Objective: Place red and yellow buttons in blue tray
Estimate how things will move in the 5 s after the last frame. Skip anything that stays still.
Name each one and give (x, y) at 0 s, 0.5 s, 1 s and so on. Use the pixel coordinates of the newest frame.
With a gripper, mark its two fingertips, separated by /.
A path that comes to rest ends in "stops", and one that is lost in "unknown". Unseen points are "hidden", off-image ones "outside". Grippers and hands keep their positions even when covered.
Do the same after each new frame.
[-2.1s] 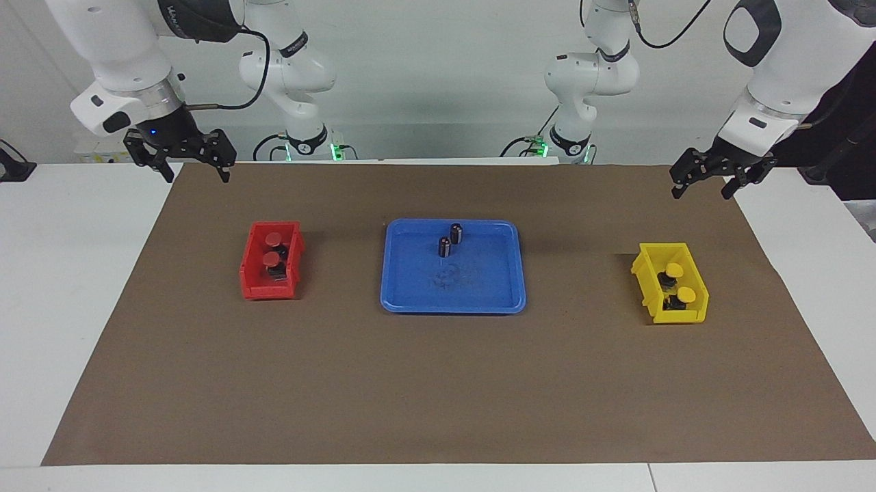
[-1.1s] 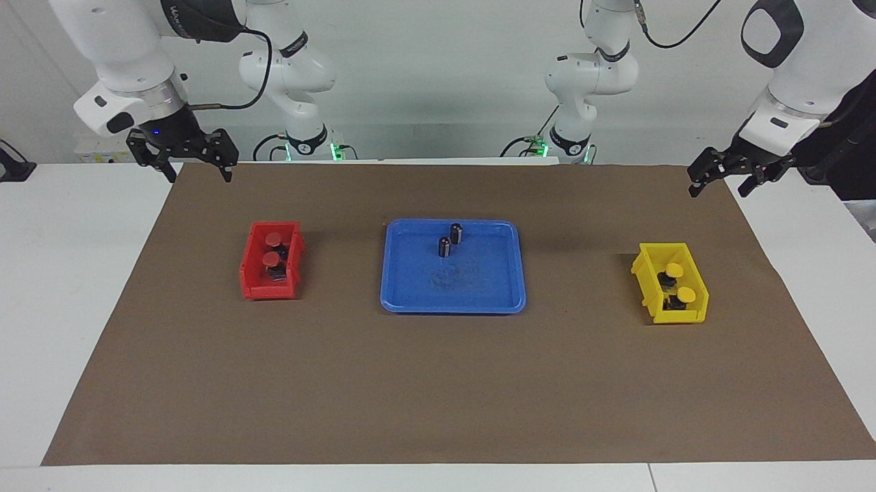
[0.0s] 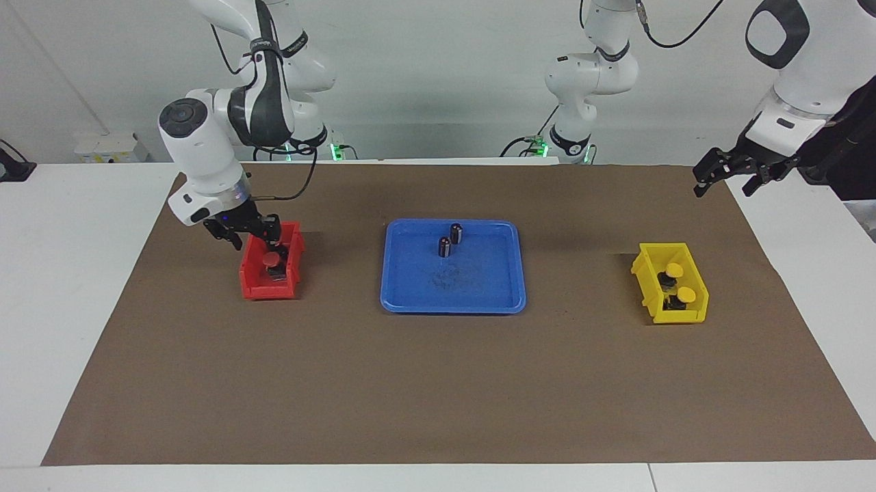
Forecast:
red push button: (274, 265) (274, 265) (274, 265) (274, 265) (269, 259) (345, 242) (412, 259) (448, 272) stops
yellow push button: (682, 299) (682, 299) (682, 299) (682, 299) (682, 299) (682, 299) (682, 299) (682, 299) (684, 297) (650, 292) (548, 288)
robot's left gripper: (702, 193)/(746, 192) (702, 193)/(747, 191) (697, 191)/(741, 189) (697, 191)/(741, 190) (703, 191)/(744, 190) (726, 234)/(760, 231) (689, 301)/(716, 299) (674, 301)/(700, 299) (679, 300)/(695, 299) (691, 283)/(709, 280) (518, 286)/(535, 285)
robot's right gripper: (240, 247)/(271, 248) (252, 256)/(278, 256) (256, 258)/(281, 259) (263, 261)/(283, 262) (256, 252)/(274, 252) (325, 233)/(345, 234) (442, 259)/(460, 261) (440, 267)/(457, 269) (433, 269)/(460, 271) (349, 236)/(381, 236) (258, 218)/(288, 215)

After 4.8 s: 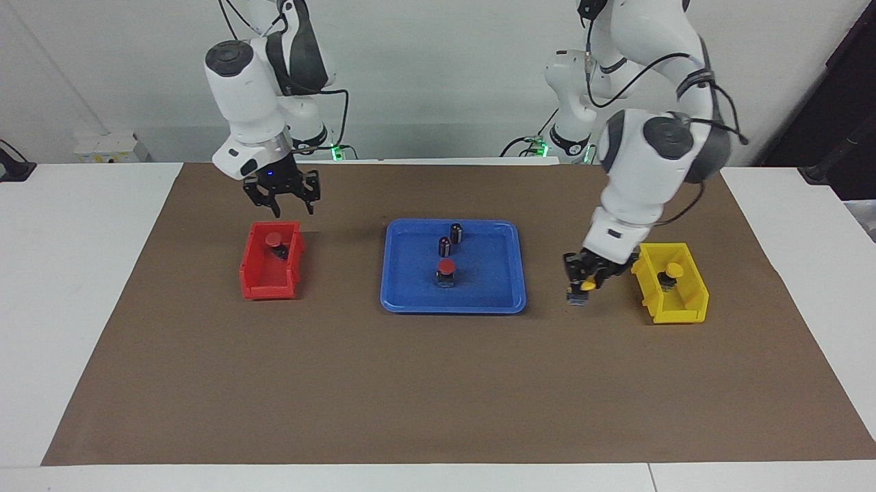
red push button: (276, 246) (276, 246) (276, 246) (276, 246) (273, 244) (308, 227) (384, 258) (407, 270) stops
yellow push button: (582, 291) (494, 282) (474, 278) stops
yellow push button: (671, 275) (671, 275) (671, 275) (671, 275) (671, 275) (671, 275) (671, 275) (671, 275) (671, 275) (684, 263) (572, 269)
robot's left gripper: (578, 289)/(595, 287) (479, 281)/(496, 280) (467, 278)/(483, 277) (473, 267)/(498, 266) (616, 240)/(654, 235) (689, 236)/(720, 232) (679, 271)/(707, 267) (670, 275)/(697, 271) (665, 278)/(689, 274) (690, 265)/(706, 263) (565, 269)/(582, 266)
robot's right gripper: (279, 215)/(309, 212) (256, 231)/(283, 229) (259, 243)/(284, 241) (260, 241)/(284, 239) (262, 242)/(278, 240) (285, 219)/(304, 217) (398, 255)/(415, 255) (396, 264)/(413, 264) (387, 265)/(413, 265) (267, 210)/(313, 218) (151, 179)/(200, 181)

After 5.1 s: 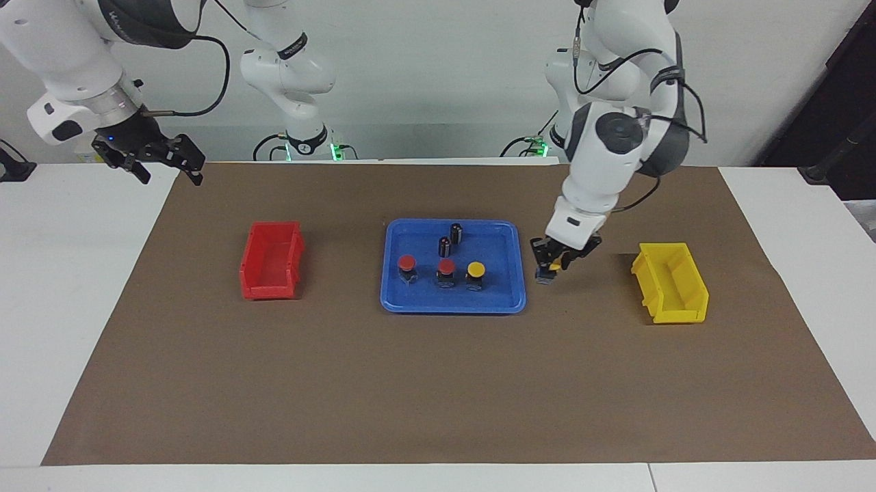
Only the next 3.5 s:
yellow push button: (549, 271) (507, 271) stops
robot's left gripper: (542, 272)/(559, 269) (498, 272)/(514, 269) (500, 276)/(515, 273) (504, 277)/(519, 274) (499, 275)/(532, 268) (570, 248)/(611, 243) (668, 207)/(711, 205) (692, 192)/(737, 193)

